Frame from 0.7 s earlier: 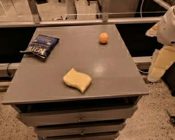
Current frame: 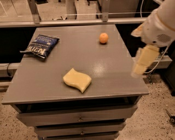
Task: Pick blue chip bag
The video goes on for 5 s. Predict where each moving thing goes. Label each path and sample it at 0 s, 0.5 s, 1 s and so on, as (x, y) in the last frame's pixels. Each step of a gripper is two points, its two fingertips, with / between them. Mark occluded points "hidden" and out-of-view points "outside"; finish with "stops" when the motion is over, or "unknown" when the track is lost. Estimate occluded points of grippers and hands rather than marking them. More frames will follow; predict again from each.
blue chip bag: (42, 46) (42, 46) (42, 46) (42, 46) (42, 46) (42, 46) (42, 46) (42, 42) (43, 40) stops
robot gripper: (135, 75)/(132, 34) (104, 68)/(104, 31) (92, 66)/(94, 30) (82, 64)/(85, 30) (68, 61)/(73, 30) (52, 59)/(59, 30) (37, 56)/(45, 31) (36, 51)/(44, 34) (37, 47)/(43, 37) (38, 44)/(43, 37) (37, 39)/(42, 33)

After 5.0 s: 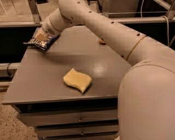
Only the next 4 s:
blue chip bag: (43, 39) (43, 39) (43, 39) (43, 39) (43, 39) (42, 38) (41, 32) (41, 24) (40, 17)
robot gripper: (37, 39)/(42, 33) (34, 45)/(40, 32) (31, 51)/(38, 31) (28, 55)/(37, 31) (31, 52)/(38, 34) (35, 45)/(40, 37) (36, 34)/(39, 30) (36, 23)/(38, 19) (36, 15)/(39, 11)

